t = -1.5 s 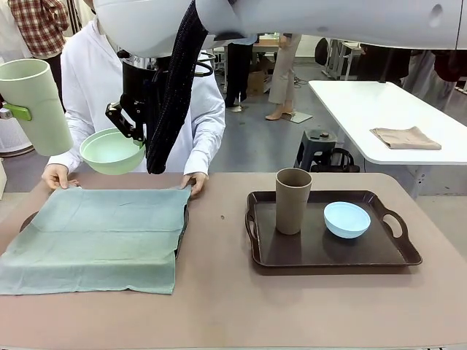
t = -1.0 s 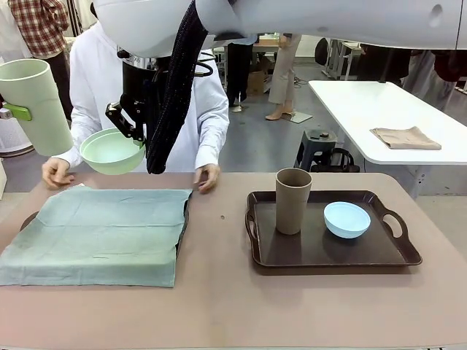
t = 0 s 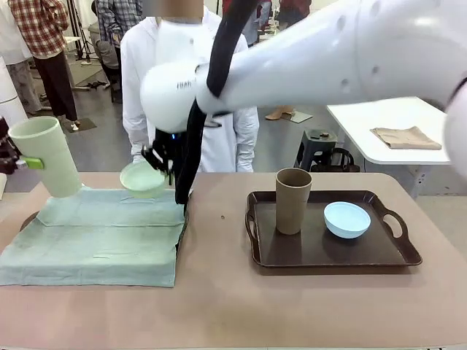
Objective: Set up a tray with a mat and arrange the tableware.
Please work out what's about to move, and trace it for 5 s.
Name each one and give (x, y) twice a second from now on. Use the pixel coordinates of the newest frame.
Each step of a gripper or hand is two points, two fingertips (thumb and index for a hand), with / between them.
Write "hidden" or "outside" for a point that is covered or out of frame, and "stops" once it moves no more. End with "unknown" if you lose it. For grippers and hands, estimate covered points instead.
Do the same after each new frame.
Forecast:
light green cup: (48, 157) (55, 167) (62, 177) (74, 187) (84, 195) stops
light green bowl: (144, 179) (139, 187) (134, 196) (134, 206) (137, 212) (141, 214) stops
hand on the left: outside outside outside outside outside outside outside (312, 172)/(309, 178) (353, 146)/(351, 153) (393, 141)/(391, 148) (413, 140)/(413, 149)
hand on the right: outside outside outside outside outside outside outside outside (330, 119)/(333, 118) (362, 124)/(366, 123) (388, 127)/(393, 126)
robot's left gripper: (43, 162)/(66, 139) (56, 185)/(75, 163) (63, 188)/(81, 166) (73, 195)/(90, 173) (84, 203)/(100, 182) (84, 204)/(101, 182) (76, 203)/(93, 181) (66, 209)/(85, 188) (41, 204)/(61, 183) (17, 183)/(39, 162) (39, 162)/(53, 143)
robot's right gripper: (168, 180)/(166, 179) (159, 201)/(157, 201) (157, 200)/(155, 200) (157, 209)/(155, 209) (160, 213)/(159, 213) (173, 212)/(149, 212) (170, 207)/(145, 206) (166, 198)/(137, 197) (171, 190)/(140, 189) (197, 179)/(164, 179) (225, 174)/(188, 176)

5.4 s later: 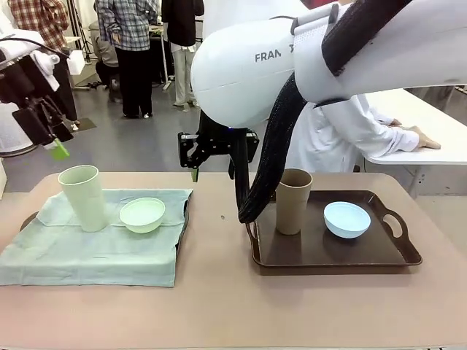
beige cloth mat: (406, 139) (391, 138) (374, 135) (358, 133) (333, 134) (291, 137) (284, 142) (288, 147) (301, 152) (302, 155) (302, 156)
hand on the left: (422, 133)/(430, 143) (409, 136)/(418, 148) (383, 132)/(389, 140) (358, 127)/(359, 133) (316, 127)/(316, 133) (271, 129)/(269, 134) (262, 132)/(261, 137) (263, 137)/(262, 141) (274, 142)/(272, 146) stops
hand on the right: (396, 125)/(402, 125) (390, 122)/(397, 125) (377, 123)/(382, 127) (364, 124)/(368, 128) (339, 120)/(343, 125) (306, 126)/(311, 131) (304, 131)/(308, 136) (311, 136)/(315, 141) (325, 141)/(330, 145) (329, 144)/(332, 148) (329, 145)/(332, 150)
robot's left gripper: (62, 159)/(68, 142) (51, 160)/(60, 143) (51, 160)/(61, 143) (64, 175)/(53, 167) (30, 164)/(2, 158) (42, 168)/(16, 164) (35, 164)/(11, 167) (4, 128)/(0, 152) outside outside outside
robot's right gripper: (229, 176)/(195, 178) (225, 172)/(190, 174) (226, 172)/(191, 174) (290, 177)/(253, 176) (394, 195)/(353, 186) (382, 194)/(340, 187) (457, 175)/(420, 157) outside/(454, 172) outside outside outside

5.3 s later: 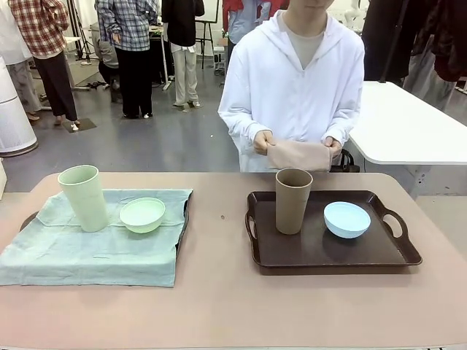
beige cloth mat: (299, 156) (279, 157) (289, 148) (300, 151) (308, 153) (310, 152) (309, 152) (311, 152) (314, 152) (314, 148) (298, 147)
hand on the left: (274, 144)/(271, 148) (255, 146)/(252, 149) (263, 152)/(260, 158) (286, 129)/(289, 139) (300, 119)/(302, 131) (302, 118)/(301, 132) (299, 125)/(297, 131) (286, 126)/(284, 131) (271, 125)/(269, 132) (259, 121)/(259, 128) (263, 114)/(267, 117)
hand on the right: (325, 144)/(329, 149) (296, 143)/(304, 146) (302, 121)/(309, 124) (301, 121)/(309, 125) (306, 119)/(313, 124) (305, 121)/(312, 126) (305, 123)/(311, 127) (324, 124)/(331, 129) (349, 125)/(355, 130) (366, 127)/(371, 132) (355, 131)/(357, 137)
robot's left gripper: outside outside outside outside (81, 187)/(80, 178) (152, 214)/(151, 190) (160, 216)/(159, 191) (177, 219)/(178, 192) (236, 212)/(239, 183) (258, 216)/(257, 191) (261, 216)/(261, 190)
robot's right gripper: outside outside outside outside outside/(461, 182) (445, 218)/(409, 203) (440, 219)/(404, 203) (433, 210)/(398, 198) (415, 202)/(380, 196) (398, 209)/(365, 203) (400, 207)/(367, 201)

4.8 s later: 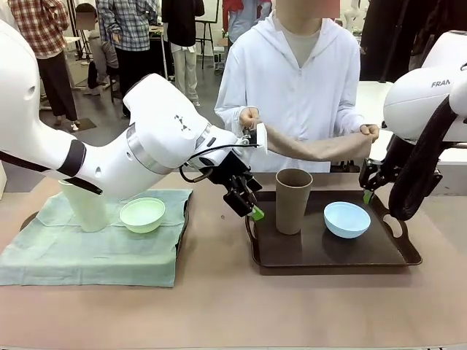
brown cup: (292, 201) (292, 201) (292, 201) (292, 201) (292, 201) (292, 201) (293, 201) (296, 202) (299, 203) (300, 202) (302, 201)
beige cloth mat: (312, 145) (277, 149) (284, 149) (290, 151) (292, 155) (294, 156) (296, 154) (297, 154) stops
hand on the left: (257, 116)/(260, 122) (271, 112)/(277, 110) (290, 110)/(290, 113) (302, 111)/(298, 117) (302, 117)/(299, 124) (306, 121)/(302, 126) (310, 120)/(306, 125) (303, 120)/(300, 126) (301, 124)/(297, 130) (281, 127)/(279, 134) (255, 131)/(257, 137)
hand on the right: (364, 131)/(369, 135) (341, 131)/(339, 139) (318, 115)/(316, 122) (302, 108)/(303, 114) (302, 113)/(304, 120) (308, 119)/(309, 125) (314, 119)/(315, 125) (305, 118)/(306, 126) (306, 122)/(304, 130) (323, 126)/(321, 134) (343, 130)/(343, 138)
robot's left gripper: (260, 216)/(260, 190) (271, 205)/(268, 181) (275, 197)/(271, 179) (271, 204)/(271, 186) (266, 212)/(267, 192) (272, 223)/(272, 201) (280, 224)/(280, 202) (290, 229)/(289, 206) (298, 228)/(297, 205) (306, 221)/(305, 216) (305, 221)/(304, 210)
robot's right gripper: (400, 207)/(367, 201) (399, 207)/(366, 201) (395, 212)/(363, 207) (393, 215)/(362, 211) (387, 223)/(358, 219) (381, 224)/(352, 220) (376, 222)/(348, 218) (374, 222)/(347, 217) (374, 223)/(347, 218) (369, 224)/(354, 221) (364, 224)/(358, 223)

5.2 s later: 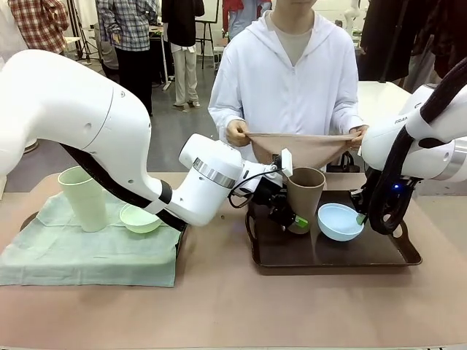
brown cup: (303, 201) (306, 183) (309, 162) (312, 133) (313, 132) (313, 132) (313, 132) (313, 132) (313, 132) (311, 135) (299, 153)
light blue bowl: (341, 222) (352, 217) (369, 199) (396, 163) (397, 162) (397, 162) (397, 162) (397, 162) (397, 162) (394, 164) (379, 179)
beige cloth mat: (300, 155) (296, 132) (297, 121) (305, 127) (322, 173) (330, 209) (334, 237) stops
hand on the left: (245, 132)/(248, 139) (238, 101)/(237, 106) (234, 80)/(230, 84) (235, 73)/(232, 77) (248, 161)/(250, 168) (254, 194)/(253, 206) (255, 206)/(245, 223) (253, 191)/(243, 202) (245, 164)/(242, 170) outside outside
hand on the right: (351, 131)/(351, 140) (359, 96)/(359, 103) (371, 73)/(371, 79) (389, 68)/(390, 75) (414, 156)/(414, 167) (415, 198)/(424, 212) (402, 215)/(427, 230) (371, 194)/(382, 199) (344, 161)/(343, 167) outside outside
robot's left gripper: (307, 217)/(307, 214) (306, 219)/(304, 200) (316, 178)/(312, 157) (314, 165)/(309, 142) (315, 165)/(310, 142) (315, 165)/(310, 142) (315, 165)/(310, 142) (315, 165)/(310, 142) (315, 165)/(310, 142) (315, 165)/(310, 142) (298, 183)/(296, 160)
robot's right gripper: (361, 223)/(360, 223) (359, 224)/(359, 224) (403, 193)/(402, 193) (424, 159)/(423, 159) (424, 158)/(423, 158) (424, 158)/(423, 158) (424, 158)/(423, 158) (424, 158)/(423, 158) (424, 158)/(423, 158) (424, 158)/(423, 158) (400, 178)/(399, 178)

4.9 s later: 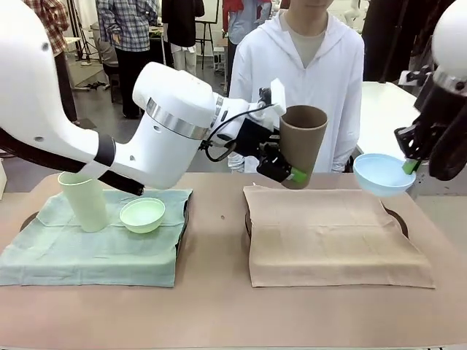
brown cup: (301, 147) (290, 176) (294, 191) (293, 198) stops
light blue bowl: (385, 174) (356, 198) (347, 207) (344, 211) stops
robot's left gripper: (302, 178)/(300, 155) (293, 201)/(292, 180) (298, 216)/(297, 196) (295, 221)/(294, 202) (295, 224)/(294, 201) (290, 226)/(289, 205) (272, 228)/(272, 206) (223, 224)/(216, 203) (167, 200)/(147, 183) (155, 188)/(129, 175) (158, 189)/(133, 175)
robot's right gripper: (407, 173)/(406, 173) (378, 196)/(377, 196) (365, 207)/(364, 207) (363, 210)/(362, 210) (375, 210)/(351, 209) (377, 207)/(351, 205) (392, 200)/(359, 199) (417, 184)/(382, 185) (425, 179)/(389, 181) (429, 183)/(392, 185) (429, 182)/(392, 183)

